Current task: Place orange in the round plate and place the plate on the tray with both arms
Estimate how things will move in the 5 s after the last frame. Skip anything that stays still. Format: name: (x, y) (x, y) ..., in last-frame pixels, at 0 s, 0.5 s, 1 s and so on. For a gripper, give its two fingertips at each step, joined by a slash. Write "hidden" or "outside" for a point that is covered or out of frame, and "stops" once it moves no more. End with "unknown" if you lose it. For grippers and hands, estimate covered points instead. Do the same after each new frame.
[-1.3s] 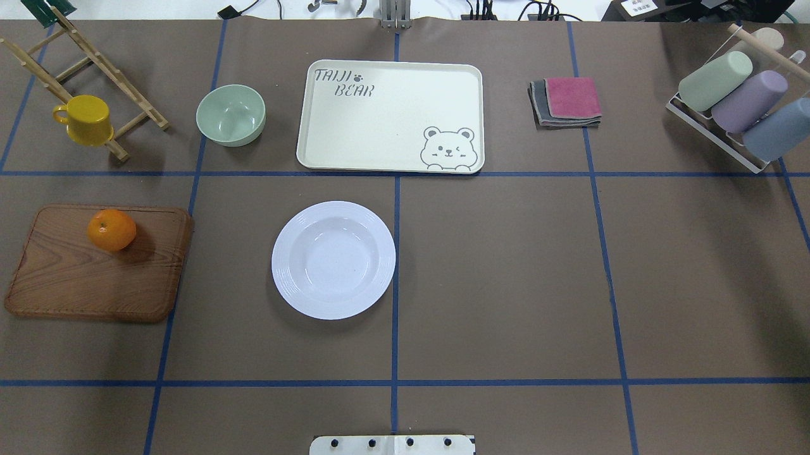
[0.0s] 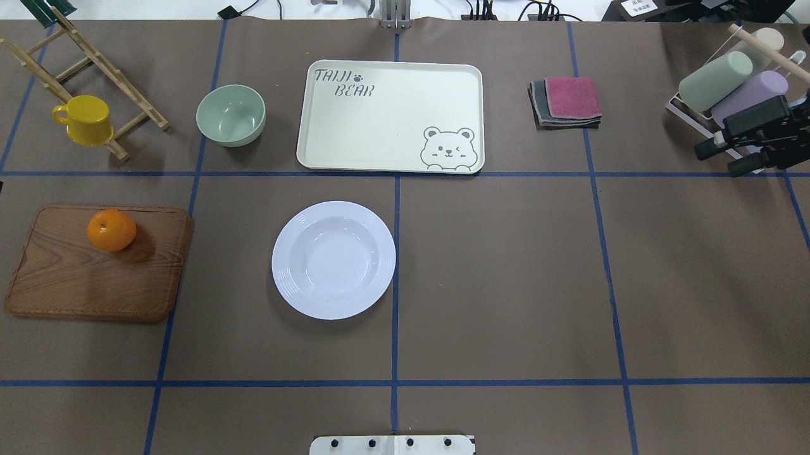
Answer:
orange: (111, 230) (111, 230) (111, 230) (111, 230) (117, 230) (151, 216) (232, 225) (296, 253) (313, 264) (320, 262) (321, 262)
robot's left gripper: outside (12, 206)/(62, 200) (58, 217)/(107, 211) (86, 221)/(131, 214) (96, 232)/(141, 225) (132, 221)/(170, 214) (212, 224)/(249, 213) (281, 257)/(317, 245) (295, 267)/(334, 254) (291, 263)/(336, 247) (284, 253)/(329, 237)
robot's right gripper: (697, 156)/(728, 173) (535, 179)/(567, 204) (485, 200)/(514, 226) (475, 207)/(505, 233) (474, 208)/(504, 234) (443, 212)/(473, 236) (412, 217)/(435, 238) (397, 229)/(419, 248) (387, 242)/(413, 259) (377, 256)/(404, 271) (368, 261)/(396, 276)

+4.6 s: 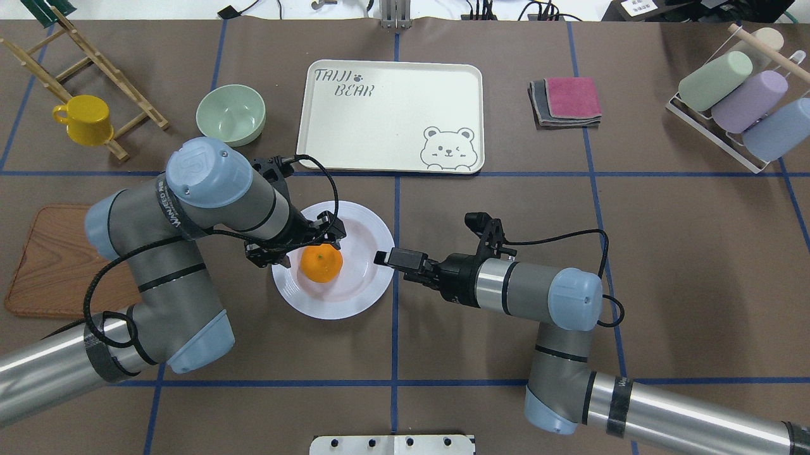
orange: (321, 262) (321, 262) (321, 262) (306, 258) (293, 240) (284, 203) (321, 95) (363, 81) (373, 101) stops
white round plate: (334, 259) (334, 259) (334, 259) (319, 255) (309, 238) (303, 205) (338, 102) (373, 90) (382, 112) stops
robot's left gripper: (290, 261)/(335, 245) (283, 252)/(328, 236) (278, 248)/(324, 231) (266, 238)/(312, 223) (205, 202)/(252, 188) (130, 175)/(177, 168) (73, 165)/(119, 166) (66, 164)/(112, 166) (65, 164)/(111, 166) (64, 163)/(111, 165) (43, 163)/(89, 168)
robot's right gripper: (375, 257)/(403, 273) (368, 261)/(396, 276) (357, 259)/(386, 275) (349, 257)/(369, 268) (350, 256)/(351, 257) (345, 216)/(346, 217) (374, 113)/(375, 115) (398, 114)/(399, 116) (403, 142)/(404, 144) (404, 158)/(428, 182) (483, 139)/(523, 154)

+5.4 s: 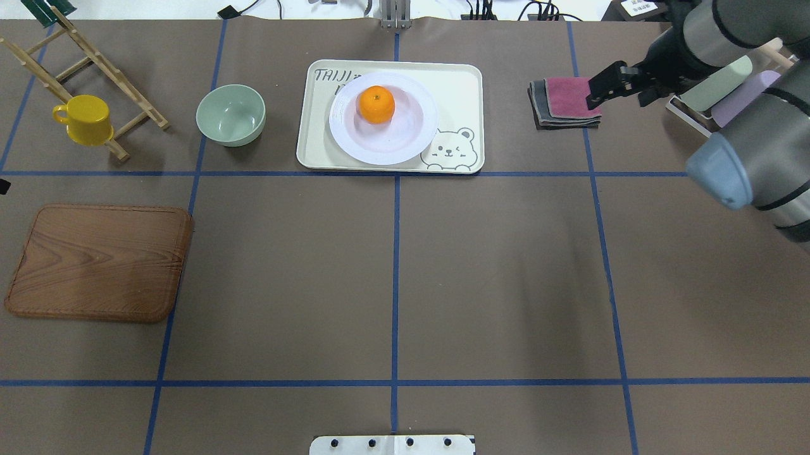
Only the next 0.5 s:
robot's left gripper: outside/(6, 187) outside
robot's right gripper: (586, 108)/(633, 107) (746, 121)/(797, 115)

